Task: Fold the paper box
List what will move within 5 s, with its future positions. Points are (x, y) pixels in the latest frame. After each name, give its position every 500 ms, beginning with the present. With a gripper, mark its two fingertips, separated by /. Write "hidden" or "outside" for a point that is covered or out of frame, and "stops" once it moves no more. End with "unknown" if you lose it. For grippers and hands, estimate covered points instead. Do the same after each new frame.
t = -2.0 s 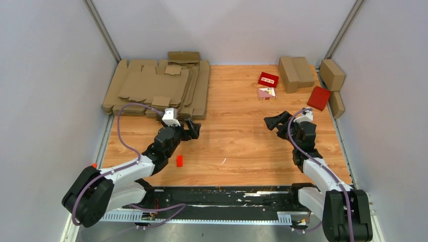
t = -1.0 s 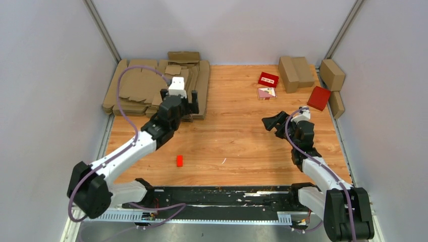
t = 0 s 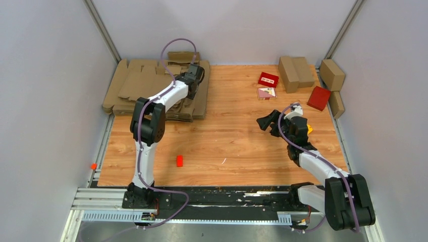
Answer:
brown cardboard box blank: (154, 86) (154, 86) (154, 86) (152, 86) (152, 86) (152, 86) (152, 86) (151, 85) (147, 84) stops
robot's left gripper: (177, 92)/(186, 95) (177, 92)/(184, 95) (177, 95)/(185, 97) (176, 90)/(184, 92) (174, 93)/(182, 95) (174, 93)/(180, 95) (173, 93)/(182, 96) (174, 94)/(180, 96) (171, 95)/(177, 96) (166, 94)/(175, 95) (166, 95)/(176, 96)

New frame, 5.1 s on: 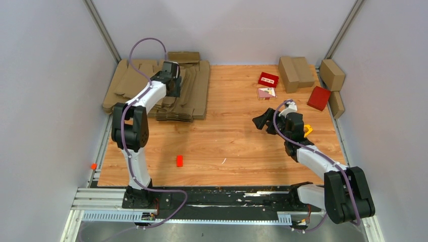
brown cardboard box blank: (144, 82) (145, 82) (147, 83) (147, 83) (154, 82) (199, 95) (233, 141) (240, 154) (241, 154) (242, 148) (243, 150)
brown cardboard box blank: (150, 87) (150, 87) (150, 87) (150, 87) (152, 86) (157, 87) stops
robot's left gripper: (163, 94)/(174, 95) (153, 90)/(165, 92) (153, 93)/(162, 96) (158, 98)/(158, 98) (162, 87)/(162, 87) (179, 89)/(179, 89) (203, 140)/(206, 141) (201, 144)/(212, 149) (207, 152)/(207, 152) (210, 140)/(210, 140) (210, 145)/(210, 145)
robot's right gripper: (253, 118)/(266, 122) (253, 119)/(265, 122) (253, 118)/(266, 121) (254, 118)/(266, 121) (254, 118)/(266, 121) (254, 118)/(266, 121) (255, 118)/(268, 121) (253, 115)/(268, 119) (254, 116)/(268, 120) (249, 117)/(265, 119) (244, 119)/(260, 120)

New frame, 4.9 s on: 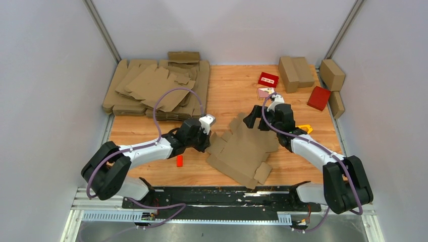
brown cardboard box blank: (243, 150) (241, 150) (237, 146) (234, 147) (233, 147) (234, 142) (234, 132) (226, 122) (224, 118) (223, 121) (222, 125)
robot's left gripper: (210, 145)/(210, 145) (209, 142)/(209, 142) (204, 141)/(204, 141) (196, 140)/(205, 145) (193, 158)/(202, 161) (205, 161)/(205, 161) (202, 136)/(202, 136) (196, 129)/(196, 129) (197, 125)/(197, 125) (195, 127)/(195, 127) (200, 135)/(200, 135)
robot's right gripper: (244, 119)/(260, 120) (245, 119)/(260, 120) (244, 120)/(259, 120) (227, 127)/(242, 124) (229, 132)/(244, 128) (229, 131)/(245, 128) (234, 125)/(251, 120) (244, 117)/(262, 114) (248, 104)/(262, 101) (246, 104)/(257, 97) (236, 111)/(245, 94)

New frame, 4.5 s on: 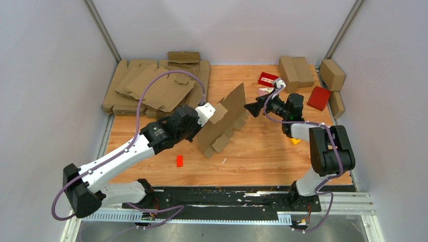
brown cardboard box blank: (223, 121) (222, 125) (221, 129) (220, 131) (219, 126) (221, 133) (228, 140) (237, 140) (236, 144) stops
robot's left gripper: (195, 127)/(195, 127) (200, 135)/(200, 135) (194, 131)/(194, 131) (192, 130)/(192, 130) (189, 127)/(192, 131) (184, 124)/(194, 131) (178, 118)/(196, 126) (187, 132)/(203, 138) (194, 121)/(207, 128) (202, 118)/(212, 126) (204, 119)/(212, 126)
robot's right gripper: (246, 104)/(256, 97) (235, 111)/(245, 94) (231, 116)/(239, 95) (233, 114)/(235, 101) (232, 111)/(232, 110) (227, 117)/(227, 117) (241, 121)/(241, 121) (247, 128)/(247, 128) (247, 130)/(247, 129) (245, 131)/(246, 130) (243, 130)/(243, 130)

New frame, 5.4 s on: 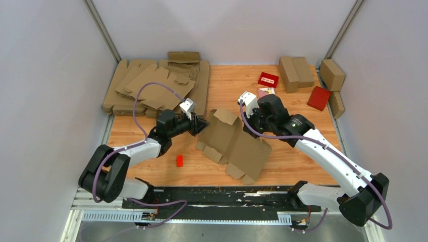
brown cardboard box blank: (234, 146) (235, 145) (235, 144) (232, 141) (231, 138) (231, 137) (232, 135) (231, 134) stops
robot's left gripper: (208, 122)/(209, 123) (207, 125)/(207, 125) (206, 126)/(206, 126) (201, 129)/(201, 129) (199, 127)/(199, 127) (200, 127)/(200, 127) (200, 128)/(200, 128) (202, 126)/(207, 129) (203, 128)/(208, 132) (205, 129)/(210, 132) (212, 137)/(218, 142)
robot's right gripper: (244, 129)/(244, 128) (241, 130)/(248, 124) (238, 129)/(254, 117) (254, 127)/(275, 119) (256, 140)/(276, 138) (255, 133)/(270, 134) (257, 131)/(258, 131) (257, 129)/(257, 129) (254, 130)/(254, 130) (250, 132)/(251, 132) (249, 131)/(250, 131)

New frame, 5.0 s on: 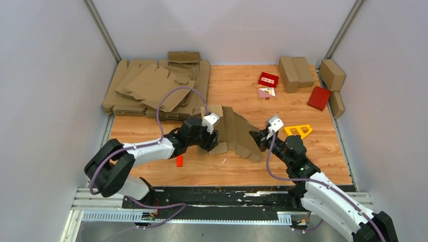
brown cardboard box blank: (229, 132) (230, 133) (231, 133) (232, 133) (234, 132) (233, 132) (234, 132) (235, 134) (234, 136) (235, 138) (234, 141)
robot's left gripper: (211, 137)/(218, 143) (213, 146)/(217, 151) (219, 150)/(222, 154) (209, 145)/(217, 153) (214, 148)/(220, 154) (222, 150)/(225, 156) (225, 155)/(228, 160) (227, 160)/(231, 169) (228, 163)/(229, 164) (228, 161)/(230, 170) (230, 165)/(232, 176)

